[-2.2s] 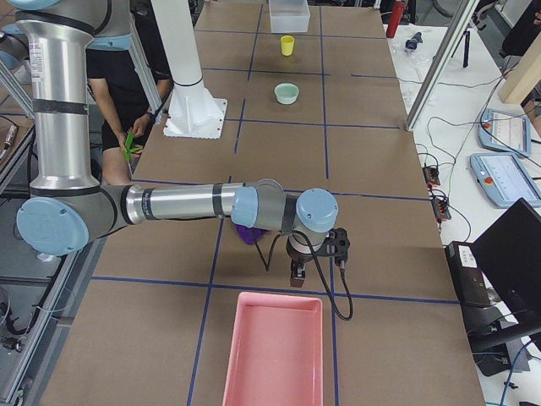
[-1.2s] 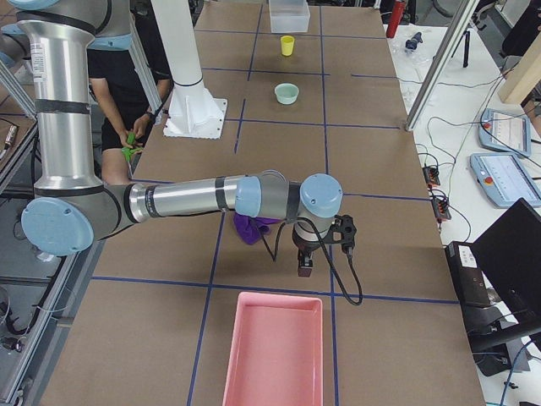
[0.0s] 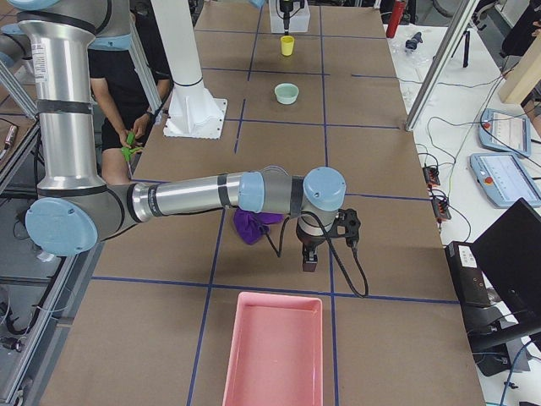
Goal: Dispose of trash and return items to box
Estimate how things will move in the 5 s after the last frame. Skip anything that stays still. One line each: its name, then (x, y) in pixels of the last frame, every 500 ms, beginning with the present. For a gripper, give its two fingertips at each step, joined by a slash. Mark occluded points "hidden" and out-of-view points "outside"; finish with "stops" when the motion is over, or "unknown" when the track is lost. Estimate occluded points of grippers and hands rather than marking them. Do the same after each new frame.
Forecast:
purple cloth: (255, 221) (255, 221) (255, 221) (255, 221) (255, 221) (255, 221) (255, 221) (255, 221) (255, 221) (253, 218) (267, 222)
robot's left gripper: (287, 32)/(286, 39) (285, 38)/(284, 44) (286, 43)/(285, 46) (287, 42)/(287, 43) (290, 30)/(290, 31) (302, 4)/(302, 5) outside outside outside outside outside
robot's right gripper: (306, 236)/(307, 266) (307, 235)/(308, 265) (307, 234)/(308, 264) (309, 230)/(310, 260) (310, 215)/(310, 242) (300, 205)/(299, 230) (274, 206)/(277, 229) (254, 202)/(259, 222) (249, 209)/(253, 226) (250, 213)/(250, 215) (261, 209)/(261, 211)

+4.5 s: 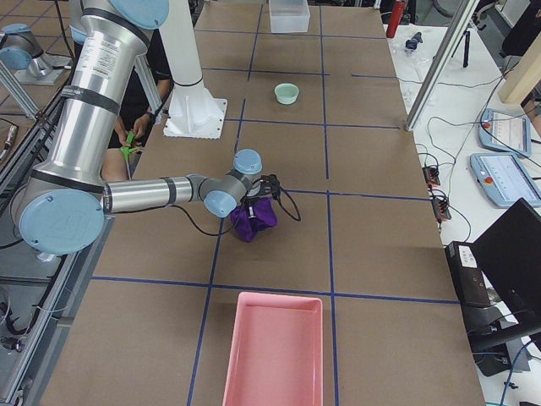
yellow cup: hidden hidden hidden (292, 5) (289, 10) (287, 15) (287, 16) (287, 17) (287, 17) (287, 17) hidden
purple cloth: (253, 218) (268, 223) (282, 227) (296, 233) (305, 242) (313, 254) (312, 284) (308, 312) (293, 334) (279, 355) (275, 361)
robot's left gripper: outside outside outside (291, 5)/(291, 5) (287, 15)/(287, 15) (289, 13)/(287, 17) (299, 3)/(295, 10) outside/(301, 3) (306, 7)/(303, 13) (303, 28)/(301, 32) (295, 51)/(295, 55)
robot's right gripper: (250, 213)/(250, 215) (261, 209)/(261, 211) (278, 214)/(278, 216) (296, 223)/(296, 225) (308, 233)/(308, 234) (312, 240)/(313, 242) (315, 258)/(316, 260) (304, 307)/(305, 309) (279, 354)/(280, 356) (273, 341)/(276, 356) (290, 287)/(293, 321)

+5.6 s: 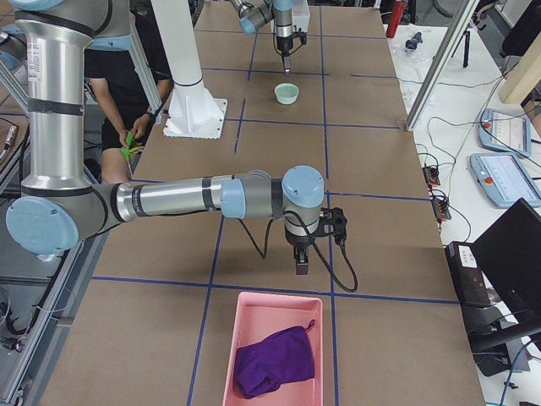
pale green bowl: (287, 93) (287, 93) (288, 89) (290, 85) (292, 81) (303, 54) (315, 24) (308, 16) (301, 9) (293, 1) (292, 4)
robot's left gripper: (286, 72)/(287, 79) (286, 79)/(288, 87) (285, 86)/(286, 93) (284, 90)/(285, 92) (290, 80)/(290, 81) (308, 53)/(308, 53) (317, 21)/(316, 22) outside outside outside outside
robot's right gripper: (299, 241)/(301, 270) (305, 227)/(306, 255) (308, 223)/(310, 251) (310, 223)/(313, 250) (310, 226)/(312, 254) stops

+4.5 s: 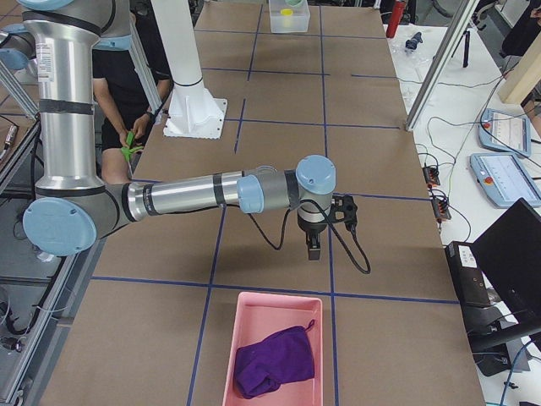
pale green bowl: (293, 1) (292, 5) (290, 8) stops
robot's right gripper: (310, 228)/(313, 256) (310, 228)/(313, 256) (310, 228)/(313, 256) (311, 229)/(314, 257) (311, 230)/(314, 258) (310, 230)/(313, 258) (306, 232)/(308, 260) (304, 239)/(305, 267) (303, 244)/(303, 273) stops

